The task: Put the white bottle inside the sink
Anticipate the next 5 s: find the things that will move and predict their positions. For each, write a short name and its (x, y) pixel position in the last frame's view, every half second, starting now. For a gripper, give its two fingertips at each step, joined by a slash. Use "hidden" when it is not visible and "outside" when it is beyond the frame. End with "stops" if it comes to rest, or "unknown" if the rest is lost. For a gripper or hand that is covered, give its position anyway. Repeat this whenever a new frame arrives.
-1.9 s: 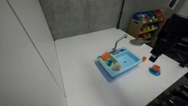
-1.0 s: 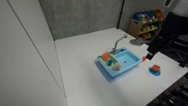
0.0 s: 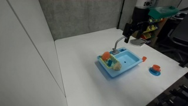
gripper: (138, 39)/(127, 42) (134, 41)/(124, 44) (132, 43)/(123, 46) (131, 46)/(122, 50) (127, 51)/(121, 56) (125, 55)/(120, 61) (124, 55)/(119, 62) (124, 56)/(121, 63) (122, 54)/(120, 62) (118, 56)/(118, 64) (118, 57)/(117, 64)

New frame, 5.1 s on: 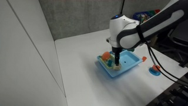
white bottle: (117, 66) (117, 66) (118, 66) (119, 63) (123, 57) (126, 55) (129, 53) (130, 52) (128, 52) (129, 53) (130, 55)
gripper: (118, 57)/(117, 65) (119, 61)/(118, 64) (120, 62)/(119, 64) (121, 58)/(121, 61) (124, 53)/(124, 55) (130, 50)/(129, 52) (131, 49)/(130, 51) (132, 49)/(130, 50) (131, 48)/(129, 50) (131, 49)/(129, 51) (132, 52)/(130, 54)

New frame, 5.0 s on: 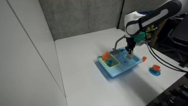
white bottle: (130, 55) (130, 56) (129, 56) (129, 55) (127, 56) (130, 58) (131, 60) stops
gripper: (132, 52)/(130, 54) (132, 53)/(130, 55) (131, 53)/(130, 55) (130, 53)/(128, 54) (129, 53)/(128, 55) (132, 55)/(130, 57) (133, 58)/(131, 59) (133, 59)/(131, 60) (132, 58)/(130, 60) (133, 57)/(129, 60) (134, 53)/(130, 58)

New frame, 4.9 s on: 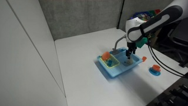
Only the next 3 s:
gripper: (134, 54)/(129, 58) (138, 51)/(133, 55) (145, 49)/(137, 52) (154, 47)/(145, 50) (164, 43)/(154, 46) (173, 40)/(163, 43) (176, 42)/(165, 44)

